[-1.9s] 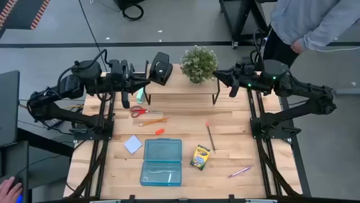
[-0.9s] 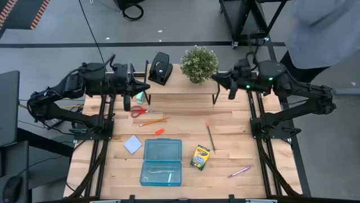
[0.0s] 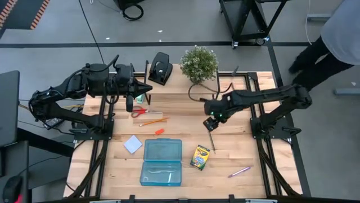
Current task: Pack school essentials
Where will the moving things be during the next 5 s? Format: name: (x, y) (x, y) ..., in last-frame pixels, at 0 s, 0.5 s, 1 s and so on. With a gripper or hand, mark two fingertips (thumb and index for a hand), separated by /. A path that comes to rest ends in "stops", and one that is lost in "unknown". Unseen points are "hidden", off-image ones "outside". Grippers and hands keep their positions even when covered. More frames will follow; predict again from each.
dark pencil with orange eraser cap: (211, 138) (211, 138) (211, 138) (212, 137) (211, 136) (206, 134) (185, 127) (162, 130) (155, 142) (156, 156) (160, 167)
robot's left gripper: (152, 87)/(153, 88) (153, 90)/(153, 90) (153, 90)/(153, 90) (153, 90)/(153, 90) (153, 90)/(153, 90) (153, 90)/(153, 90) (153, 88)/(153, 89) (150, 96)/(149, 97) (146, 103)/(146, 104) (144, 109)/(144, 109) (145, 107)/(145, 108)
robot's right gripper: (210, 126)/(217, 121) (209, 135)/(217, 132) (208, 140)/(215, 136) (212, 138)/(215, 137) (213, 138)/(214, 137) (208, 134)/(208, 134) (184, 126)/(184, 125) (160, 131)/(161, 130) (148, 137)/(149, 136) (157, 158)/(157, 157) (161, 170)/(162, 170)

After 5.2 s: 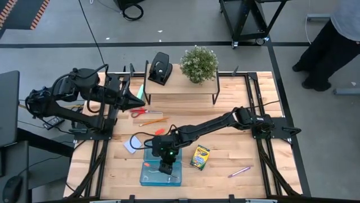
hand on the right: outside outside (344, 10)/(342, 15) (331, 10)/(330, 15) outside outside outside outside outside outside outside
robot's left gripper: (145, 104)/(145, 104) (146, 99)/(146, 99) (146, 98)/(146, 99) (146, 97)/(146, 99) (151, 99)/(152, 102) (169, 118)/(169, 120) (182, 134)/(181, 137) (190, 140)/(189, 144) (191, 145)/(191, 145) (191, 150)/(191, 150) (190, 154)/(189, 154)
robot's right gripper: (162, 173)/(162, 172) (162, 173)/(163, 170) (167, 170)/(169, 166) (187, 150)/(191, 139) (198, 142)/(206, 131) (206, 152)/(212, 144) (218, 159)/(220, 157) (216, 150)/(216, 150) (213, 154)/(213, 153) (211, 160)/(211, 160) (205, 167)/(205, 167)

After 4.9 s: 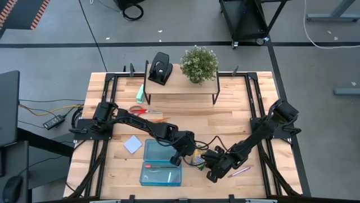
yellow and green crayon box: (200, 157) (200, 157) (199, 157) (198, 157) (197, 157) (195, 156) (192, 156) (188, 155) stops
robot's left gripper: (190, 155)/(190, 155) (190, 152)/(190, 153) (191, 154)/(191, 155) (192, 154)/(192, 154) (192, 157)/(192, 157) (195, 155)/(195, 155) (191, 154)/(191, 154) (180, 156)/(180, 156) (176, 155)/(176, 155) (176, 152)/(176, 153) (177, 146)/(177, 147)
robot's right gripper: (206, 166)/(206, 166) (207, 165)/(207, 165) (206, 161)/(206, 161) (205, 162)/(205, 162) (202, 160)/(202, 160) (196, 164)/(196, 164) (192, 163)/(192, 163) (183, 161)/(183, 161) (180, 159)/(180, 159) (190, 158)/(190, 154) (198, 152)/(199, 142)

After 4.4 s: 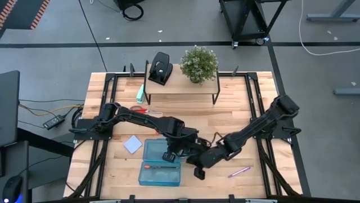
robot's left gripper: (176, 153)/(175, 153) (178, 146)/(178, 147) (171, 151)/(171, 151) (172, 152)/(172, 153) (170, 150)/(170, 150) (164, 144)/(164, 144) (167, 125)/(167, 126) (166, 136)/(166, 137) (174, 149)/(174, 150) (179, 151)/(179, 152) (180, 149)/(180, 150)
robot's right gripper: (186, 161)/(186, 159) (199, 151)/(201, 141) (192, 158)/(193, 146) (190, 158)/(192, 147) (191, 158)/(193, 150) (192, 157)/(194, 148) (192, 157)/(194, 148) (192, 157)/(194, 149) (192, 158)/(194, 150) stops

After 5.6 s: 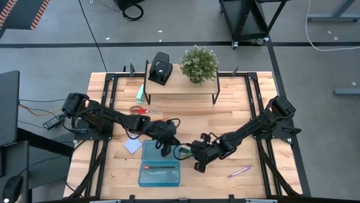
yellow and green crayon box: (189, 152) (183, 150) (178, 148) (178, 149) (177, 152) (175, 154) (166, 162) stops
robot's left gripper: (180, 144)/(180, 145) (164, 139)/(164, 139) (167, 145)/(167, 145) (167, 145)/(167, 145) (167, 144)/(167, 144) (154, 135)/(154, 135) (154, 133)/(154, 133) (156, 131)/(156, 132) (156, 130)/(156, 131) (156, 130)/(156, 131) (155, 153)/(155, 154)
robot's right gripper: (192, 155)/(192, 153) (185, 154)/(186, 150) (181, 149)/(182, 146) (179, 152)/(180, 148) (179, 152)/(180, 149) (174, 155)/(174, 152) (167, 164)/(167, 161) (168, 167)/(168, 162) (169, 169)/(168, 162) (171, 171)/(170, 164) (184, 152)/(185, 146)

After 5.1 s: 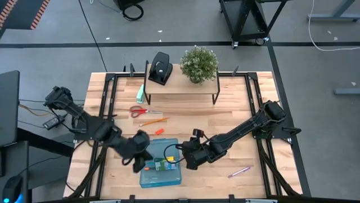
dark pencil with orange eraser cap: (160, 167) (160, 167) hidden hidden hidden hidden hidden (180, 139) stops
yellow and green crayon box: (166, 164) (166, 164) (166, 164) (167, 165) (169, 164) (175, 156) (183, 137) (185, 133) stops
translucent blue pencil case: (160, 163) (160, 163) (160, 163) (161, 165) (164, 165) (169, 157) (177, 138) (178, 134) stops
robot's left gripper: (153, 159)/(153, 159) (148, 169)/(148, 170) (151, 179)/(151, 179) (156, 174)/(156, 174) (159, 180)/(159, 180) (164, 165)/(164, 165) (172, 145)/(172, 145) (171, 141)/(171, 142) (169, 133)/(169, 133) (157, 125)/(157, 125) (155, 126)/(156, 126)
robot's right gripper: (185, 151)/(186, 144) (187, 144)/(189, 137) (193, 136)/(196, 130) (196, 133)/(199, 127) (197, 132)/(201, 126) (200, 133)/(204, 127) (201, 131)/(205, 125) (200, 127)/(205, 123) (212, 131)/(217, 126) (193, 130)/(197, 126) (195, 139)/(199, 135)

